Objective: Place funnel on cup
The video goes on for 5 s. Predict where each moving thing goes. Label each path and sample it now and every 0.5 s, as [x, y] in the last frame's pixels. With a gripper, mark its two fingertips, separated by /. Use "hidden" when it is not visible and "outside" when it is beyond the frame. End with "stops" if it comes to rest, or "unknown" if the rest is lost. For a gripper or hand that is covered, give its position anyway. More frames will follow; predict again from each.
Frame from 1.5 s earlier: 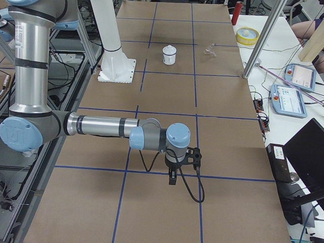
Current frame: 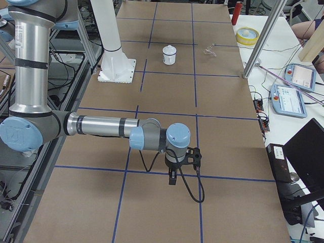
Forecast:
white round lid with knob: [170, 49] [170, 49] [170, 49] [170, 49] [170, 49] [170, 49] [170, 49] [170, 49] [171, 45] [174, 39] [176, 33]
robot's left gripper: outside outside [183, 11]/[184, 14] [175, 29]/[177, 33] [170, 39]/[172, 45] [170, 43]/[171, 49] [169, 46]/[170, 51] [169, 47]/[170, 51] [169, 47]/[169, 50] [169, 43]/[170, 46] [174, 30]/[176, 32]

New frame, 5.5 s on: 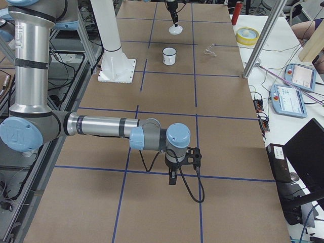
white round lid with knob: [176, 29] [175, 35] [175, 41] [174, 45] stops
robot's left gripper: [174, 27]/[175, 29] [173, 35]/[174, 37] [173, 41]/[174, 43] [173, 43]/[174, 45] [172, 45]/[173, 47] [176, 37]/[180, 41] [194, 37]/[201, 37] [203, 42]/[211, 38] [205, 47]/[212, 44] [206, 49]/[213, 46] [208, 49]/[213, 47]

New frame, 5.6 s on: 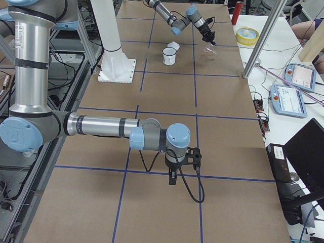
clear funnel: [210, 49] [203, 42] [196, 35] [184, 37] [173, 40] [168, 44] [168, 47] [168, 49] stops
robot's left gripper: [213, 46]/[213, 46] [213, 40]/[214, 40] [203, 35]/[203, 35] [184, 39]/[184, 39] [173, 45]/[173, 45] [173, 48]/[173, 49] [171, 53]/[172, 53] [171, 54]/[172, 54] stops

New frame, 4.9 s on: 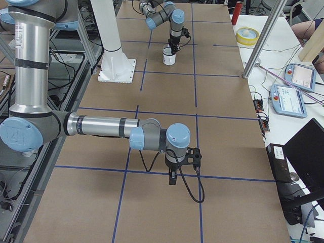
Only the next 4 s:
robot's left gripper: [172, 55]/[172, 56] [171, 51]/[175, 56] [181, 35]/[185, 41] [193, 14]/[195, 19] outside outside outside outside outside

